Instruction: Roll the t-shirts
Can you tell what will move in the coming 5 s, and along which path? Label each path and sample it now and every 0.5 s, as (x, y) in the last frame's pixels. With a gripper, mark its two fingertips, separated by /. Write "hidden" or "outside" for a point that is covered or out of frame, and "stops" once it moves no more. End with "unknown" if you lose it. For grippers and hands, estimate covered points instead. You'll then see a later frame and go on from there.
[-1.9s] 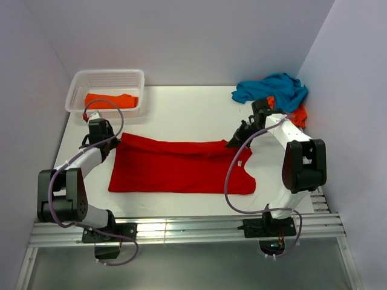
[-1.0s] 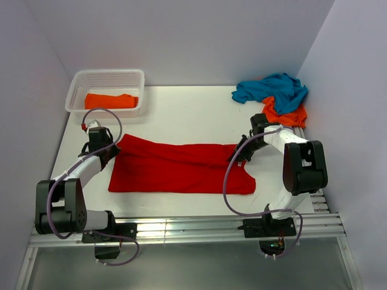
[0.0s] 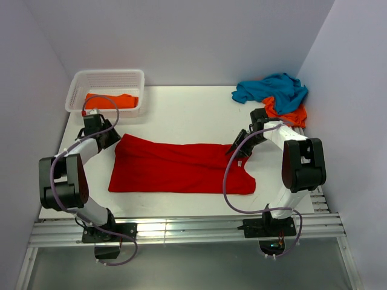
robot's left gripper: (113, 141)/(120, 137) (117, 141)/(122, 138) (119, 142)/(122, 141) (118, 143)/(124, 140) (121, 142)/(124, 140) (121, 141)/(121, 141) (118, 135)/(118, 135) (117, 133)/(117, 133) (118, 131)/(118, 131) (121, 130)/(121, 130) (122, 128)/(122, 128)
robot's right gripper: (226, 154)/(229, 158) (226, 154)/(229, 157) (226, 154)/(229, 157) (226, 154)/(229, 157) (226, 154)/(229, 157) (225, 154)/(229, 158) (225, 158)/(232, 163) (226, 155)/(234, 158) (230, 155)/(240, 155) (231, 154)/(242, 151) (231, 173)/(240, 162)

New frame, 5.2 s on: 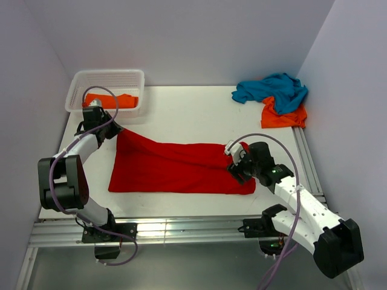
red t-shirt: (178, 166) (178, 166) (178, 166) (178, 166) (178, 166) (178, 166) (178, 166) (178, 166) (180, 165) (181, 160) (182, 156)
robot's left gripper: (122, 128)/(122, 128) (122, 127)/(122, 127) (123, 128)/(123, 128) (123, 128)/(123, 128) (124, 128)/(124, 128) (123, 128)/(123, 128) (121, 126)/(121, 126) (119, 126)/(119, 126) (119, 132)/(119, 132) (114, 121)/(114, 121) (116, 119)/(116, 119)
robot's right gripper: (231, 176)/(239, 165) (230, 173)/(236, 166) (230, 173)/(234, 167) (229, 168)/(232, 165) (230, 165)/(230, 165) (221, 156)/(221, 156) (204, 146)/(204, 146) (208, 148)/(208, 148) (222, 131)/(222, 131) (226, 102)/(226, 102) (226, 95)/(226, 95)

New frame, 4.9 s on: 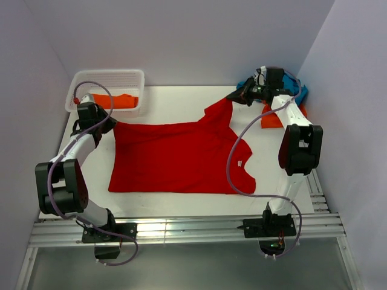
red t-shirt: (182, 156) (183, 154) (182, 156) (183, 158) (181, 160) (180, 162) (180, 164) stops
robot's left gripper: (116, 120)/(116, 120) (117, 113)/(117, 113) (120, 116)/(120, 116) (120, 123)/(120, 123) (118, 124)/(118, 124) (116, 123)/(116, 123) (116, 127)/(116, 127) (115, 135)/(115, 135) (116, 149)/(116, 149) (112, 159)/(115, 156) (104, 161)/(117, 146)
robot's right gripper: (227, 97)/(227, 97) (226, 91)/(226, 91) (227, 97)/(227, 97) (228, 112)/(228, 112) (229, 117)/(229, 117) (231, 130)/(231, 130) (232, 136)/(232, 136) (232, 152)/(232, 152) (231, 170)/(231, 170) (233, 187)/(233, 187) (237, 181)/(240, 186)

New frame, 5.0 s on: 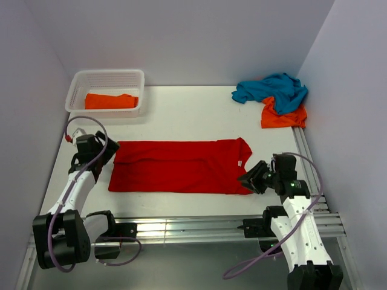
robot's left gripper: (105, 158)/(117, 144) (146, 143)/(159, 134) (183, 143)/(193, 136) (200, 154)/(208, 145) (201, 154)/(209, 146) (201, 154)/(209, 145) stops
robot's right gripper: (237, 179)/(241, 184) (216, 164)/(223, 167) (206, 162)/(214, 163) (206, 162)/(214, 162) (206, 163)/(213, 163) (213, 165)/(213, 165) (201, 174)/(201, 174) (203, 171)/(212, 169) (206, 177)/(218, 178) (192, 169)/(204, 167) (199, 173)/(210, 170)

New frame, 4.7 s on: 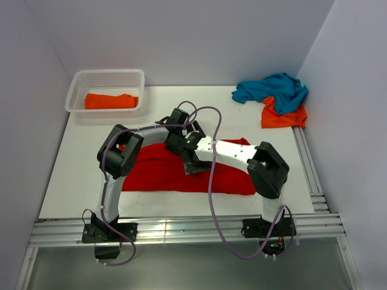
red t-shirt: (183, 166) (183, 166) (183, 166) (183, 166) (183, 166) (183, 166) (183, 166) (182, 165) (180, 157) (177, 150) (176, 150)
robot's left gripper: (202, 152)/(211, 143) (202, 152)/(211, 143) (202, 152)/(211, 143) (202, 152)/(211, 143) (202, 152)/(211, 143) (200, 149)/(213, 138) (165, 143)/(179, 132) (143, 153)/(156, 142) (138, 160)/(150, 148) (165, 181)/(174, 164) (139, 173)/(152, 156)
robot's right gripper: (195, 173)/(207, 170) (198, 171)/(210, 168) (204, 167)/(207, 167) (207, 173)/(207, 173) (195, 182)/(206, 175) (220, 165)/(234, 167) (226, 189)/(235, 196) (225, 188)/(231, 194) (227, 160)/(232, 165) (203, 108)/(207, 113) (207, 103)/(215, 111)

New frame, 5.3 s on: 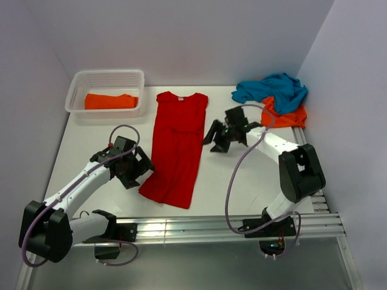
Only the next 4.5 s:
red t-shirt: (176, 150) (176, 150) (176, 150) (177, 151) (180, 155) (182, 157) (182, 157) (182, 158) (183, 156) (183, 151)
robot's left gripper: (140, 183)/(155, 169) (141, 193)/(156, 181) (145, 198)/(156, 188) (144, 202)/(157, 192) (152, 203)/(166, 193) (148, 213)/(164, 204) (148, 214)/(157, 209) (159, 210)/(159, 210) (162, 209)/(162, 209) (162, 193)/(162, 193)
robot's right gripper: (201, 144)/(210, 150) (185, 188)/(195, 192) (182, 202)/(190, 205) (193, 206)/(193, 206) (207, 209)/(211, 210) (206, 209)/(214, 211) (205, 209)/(212, 211) (211, 211)/(211, 211) (214, 205)/(214, 205) (212, 192)/(212, 192)

